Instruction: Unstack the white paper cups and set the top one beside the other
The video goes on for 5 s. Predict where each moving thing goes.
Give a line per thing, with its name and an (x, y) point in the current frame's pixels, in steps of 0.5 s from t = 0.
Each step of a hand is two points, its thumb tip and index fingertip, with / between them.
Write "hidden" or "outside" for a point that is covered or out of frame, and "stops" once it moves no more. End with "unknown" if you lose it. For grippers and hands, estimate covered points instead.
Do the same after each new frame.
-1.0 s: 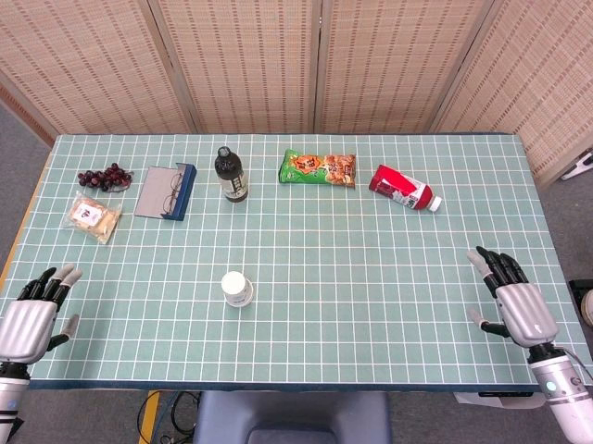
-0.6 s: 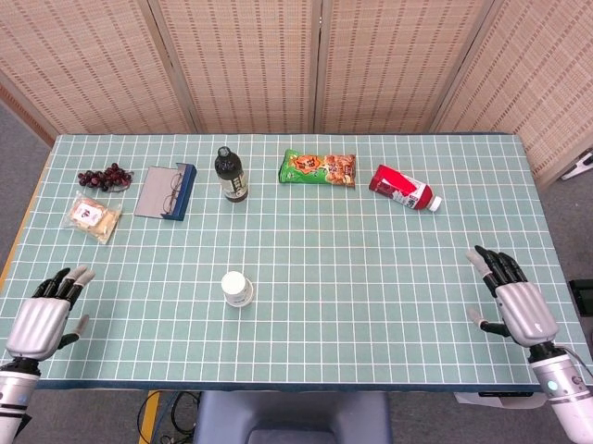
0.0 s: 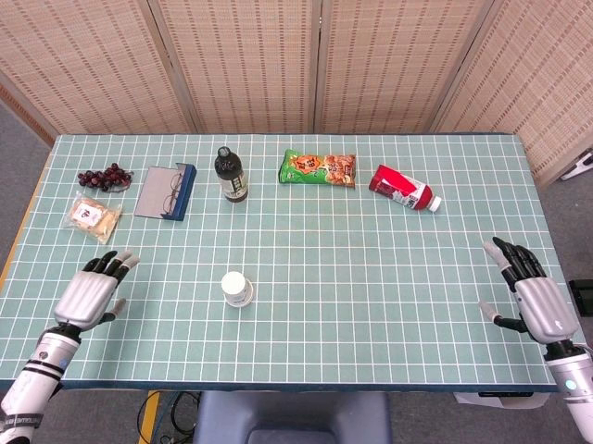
white paper cup: (237, 289) (237, 289) (237, 289) (237, 289) (237, 289) (237, 289) (237, 289) (237, 286) (234, 280) (225, 271) (211, 266)
left robot hand: (124, 301)/(138, 259) (175, 294)/(196, 257) (199, 296)/(223, 262) (217, 295)/(241, 264) (223, 293)/(246, 263) (223, 293)/(244, 257) (223, 292)/(243, 254) (224, 289)/(243, 251) (221, 283)/(240, 245) (211, 276)/(229, 234) (196, 273)/(214, 228)
right robot hand: (481, 303)/(485, 243) (491, 298)/(496, 237) (491, 294)/(497, 234) stops

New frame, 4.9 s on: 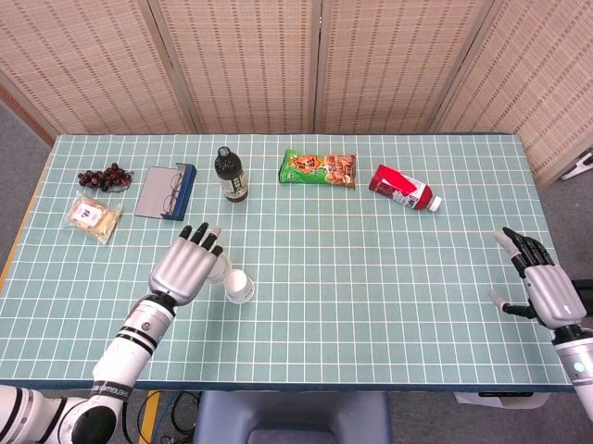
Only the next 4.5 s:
white paper cup: (215, 266) (195, 266) (182, 270) (178, 277) (182, 283) (187, 287) (190, 289) stops
left robot hand: (200, 272)/(220, 228) (179, 278)/(194, 228) (166, 282)/(178, 232) (162, 287)/(172, 240) (167, 291)/(177, 246) (172, 294)/(182, 251) (175, 295)/(185, 253) (177, 295)/(190, 255) (157, 293)/(172, 252) (128, 292)/(139, 246)

